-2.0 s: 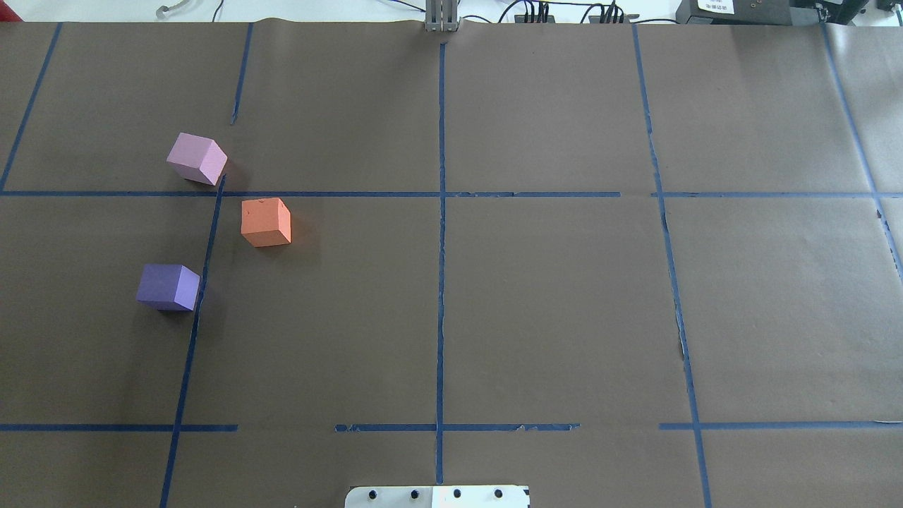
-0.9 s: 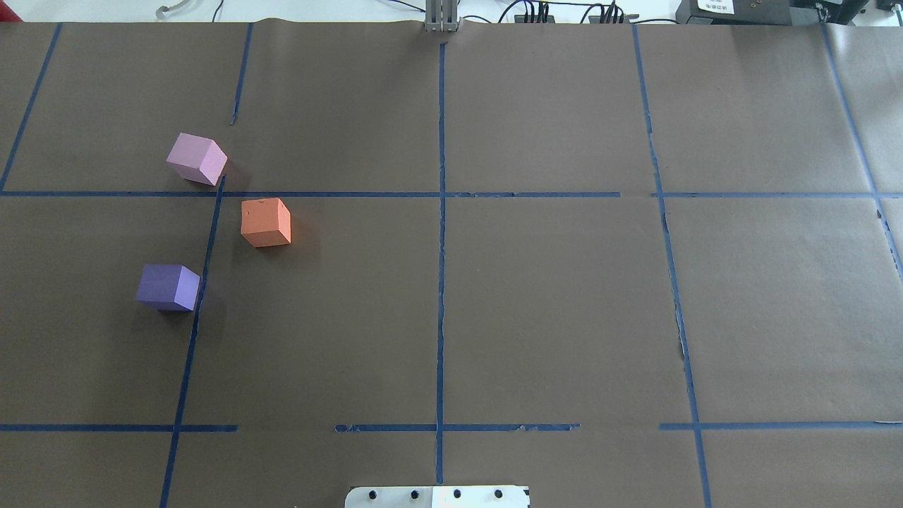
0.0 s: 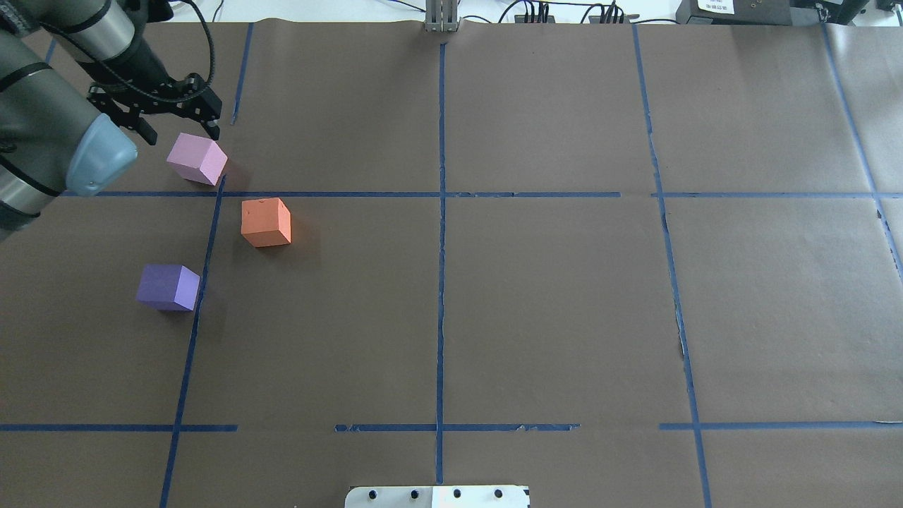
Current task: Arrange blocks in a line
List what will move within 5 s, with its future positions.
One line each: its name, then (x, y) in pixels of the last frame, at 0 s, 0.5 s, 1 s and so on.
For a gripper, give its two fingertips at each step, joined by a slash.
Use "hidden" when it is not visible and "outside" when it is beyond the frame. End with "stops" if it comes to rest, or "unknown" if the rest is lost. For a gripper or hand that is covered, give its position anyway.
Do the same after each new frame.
orange block: (265, 222) (265, 222) (265, 222) (265, 222) (265, 222) (265, 222) (264, 221) (257, 212) (181, 169) (110, 168) (108, 181)
robot's left gripper: (155, 142)/(213, 138) (209, 169)/(263, 165) (230, 197)/(283, 195) (231, 210)/(283, 209) (231, 220)/(283, 220) (235, 222)/(286, 220) (241, 224)/(288, 223) (230, 202)/(261, 201) (160, 166)/(197, 169) (86, 166)/(123, 172) (83, 184)/(118, 188)

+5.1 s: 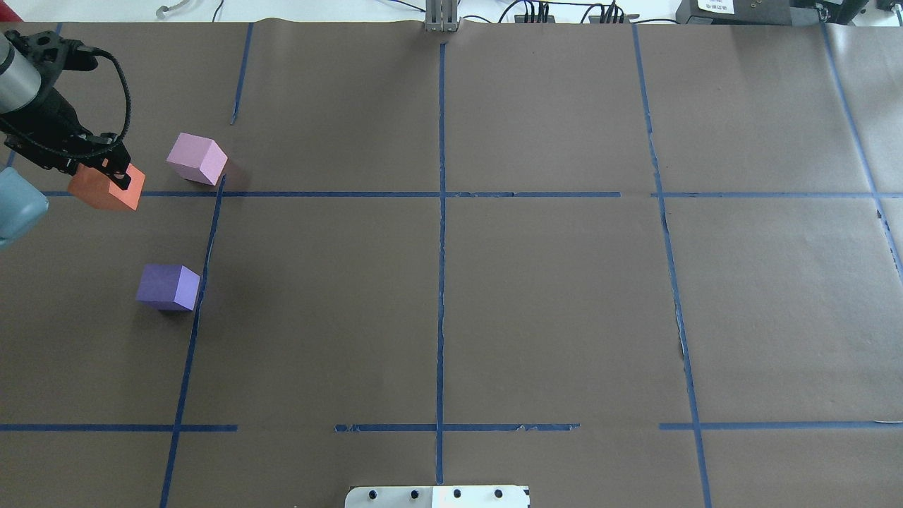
orange block: (107, 183) (151, 211) (171, 228) (173, 230) stops
robot's left gripper: (90, 183)/(124, 186) (139, 209)/(170, 210) (157, 229)/(186, 230) (158, 231)/(187, 233) (160, 231)/(189, 233) (150, 227)/(196, 230) (142, 217)/(190, 221) (85, 174)/(140, 176) outside outside outside

